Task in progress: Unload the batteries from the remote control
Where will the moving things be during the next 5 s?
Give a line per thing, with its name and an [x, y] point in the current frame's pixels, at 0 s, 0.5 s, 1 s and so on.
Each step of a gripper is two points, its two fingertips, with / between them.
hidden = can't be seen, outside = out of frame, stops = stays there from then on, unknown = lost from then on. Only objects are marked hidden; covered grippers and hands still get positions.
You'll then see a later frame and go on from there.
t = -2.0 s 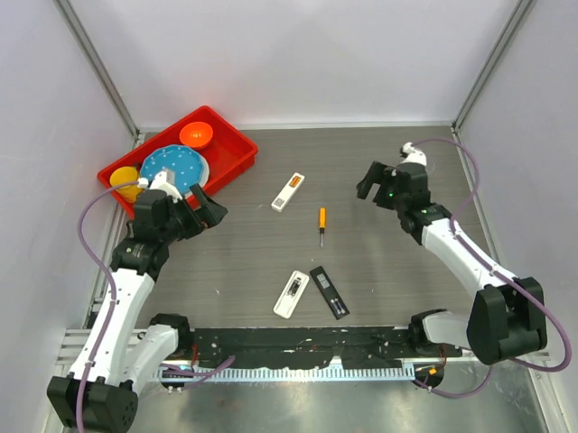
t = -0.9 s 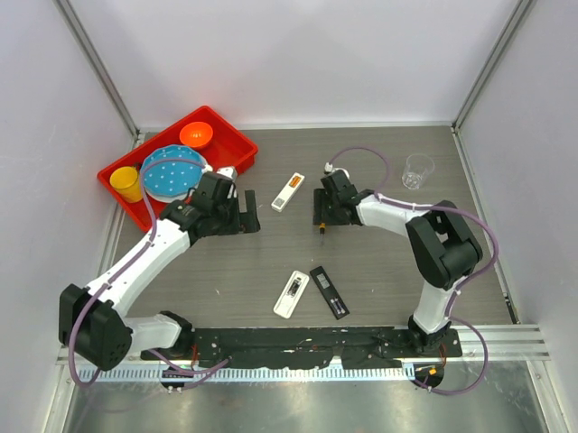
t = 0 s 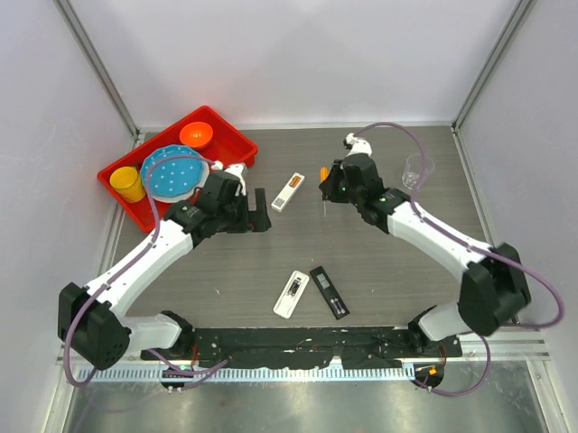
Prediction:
orange-handled screwdriver: [324, 190] [326, 191] [325, 188] [293, 178] [302, 189] [306, 189] [315, 188] [318, 189] [315, 190] [305, 189] [306, 190]
robot's left gripper: [240, 225]/[270, 224] [306, 205]/[328, 207] [329, 207]/[329, 207] [296, 197]/[296, 197] [303, 211]/[303, 211] [307, 212]/[307, 212] [292, 206]/[304, 218] [305, 196]/[319, 204] [320, 201]/[320, 202] [306, 199]/[307, 199] [308, 203]/[308, 203]
robot's right gripper: [324, 187]/[328, 187] [324, 188]/[328, 188] [324, 185]/[327, 186] [329, 174]/[353, 181] [317, 172]/[323, 171] [303, 180]/[303, 179] [312, 176]/[315, 177] [316, 180]/[319, 182] [316, 180]/[320, 182] [310, 178]/[324, 181] [314, 174]/[316, 171]

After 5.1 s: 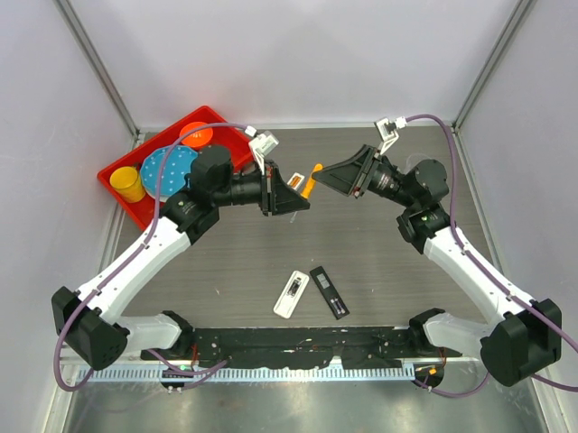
orange-handled screwdriver: [306, 190] [308, 191] [307, 194] [311, 197] [327, 204] [330, 212] [331, 216] [333, 216] [347, 209] [358, 212] [355, 216]
white remote with open battery compartment: [292, 294] [292, 294] [292, 294] [292, 294] [292, 294] [292, 294] hidden [280, 280] [305, 238] [314, 249] [316, 249]
robot's left gripper: [308, 203]/[309, 203] [310, 203]/[310, 204] [310, 204]/[310, 205] [278, 190]/[296, 204] [258, 245]/[286, 253] [272, 288]/[300, 303] [277, 300]/[295, 309] [265, 286]/[280, 290] [293, 243]/[307, 249] [301, 247]/[317, 259] [290, 251]/[308, 265]
robot's right gripper: [314, 174]/[315, 172] [312, 174]/[312, 173] [311, 175]/[311, 175] [314, 180]/[316, 180] [329, 191]/[333, 192] [331, 198]/[335, 198] [332, 201]/[336, 202] [334, 201]/[338, 202] [351, 194]/[355, 195] [362, 197]/[366, 198] [358, 202]/[362, 203]

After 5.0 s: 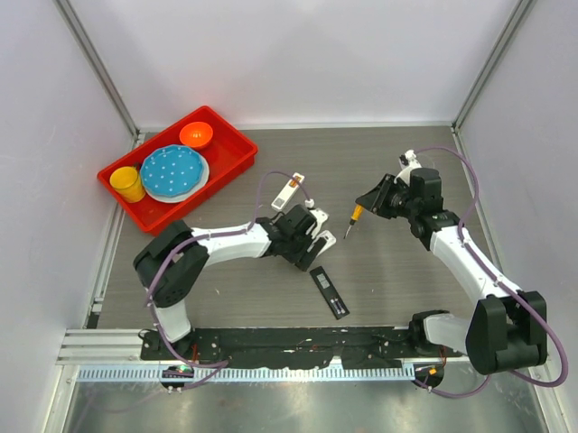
orange-handled screwdriver: [355, 216] [354, 217] [354, 218] [355, 222] [359, 230] [363, 239] [360, 234] [358, 230] [358, 230] [361, 232] [363, 230]
white remote with open battery compartment: [316, 249] [321, 248] [327, 248] [331, 247] [331, 247] [331, 247] [331, 247] [331, 247] [332, 248] [338, 253] [341, 256]
robot's left gripper: [291, 250]/[309, 265] [296, 251]/[309, 261] [311, 249]/[322, 259] [297, 240]/[318, 257] [272, 257]/[295, 271] [267, 263]/[291, 276] [295, 242]/[317, 261] [305, 240]/[322, 260] [314, 244]/[323, 257] [320, 251]/[328, 264] [321, 255]/[332, 270]
robot's right gripper: [358, 201]/[362, 203] [357, 201]/[361, 203] [356, 202]/[360, 204] [359, 205]/[363, 206] [371, 222]/[375, 223] [373, 236]/[377, 237] [362, 218]/[366, 220] [362, 215]/[366, 217] [362, 214]/[366, 216] [365, 216]/[369, 217] [368, 213]/[372, 215]

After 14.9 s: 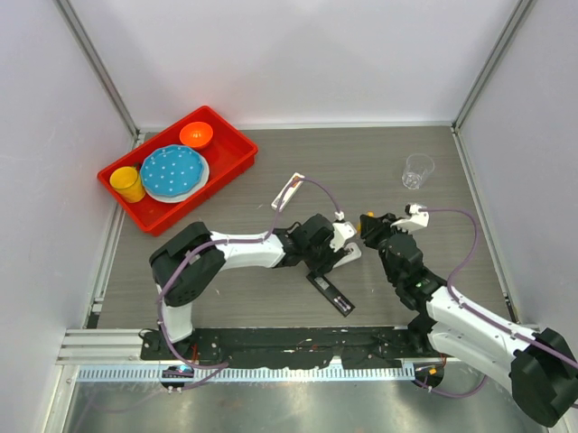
orange-handled screwdriver: [359, 231] [357, 232] [355, 233] [353, 234] [351, 236] [349, 237] [348, 237] [346, 236] [346, 236] [357, 231] [368, 226]
robot's left gripper: [322, 257]/[330, 269] [313, 251]/[326, 268] [306, 245]/[314, 253] [317, 247]/[321, 250] [326, 259]/[327, 259] [331, 265]/[331, 265] [333, 265]/[333, 265] [332, 264]/[332, 264] [331, 261]/[331, 262] [331, 260]/[331, 260] [317, 258]/[329, 269]
robot's right gripper: [364, 216]/[368, 218] [373, 215]/[378, 217] [360, 216]/[365, 218] [356, 217]/[361, 219] [353, 222]/[357, 224] [350, 223]/[355, 225] [347, 224]/[352, 225] [348, 224]/[352, 225] [344, 224]/[348, 226] [349, 220]/[354, 222] [375, 206]/[380, 208]

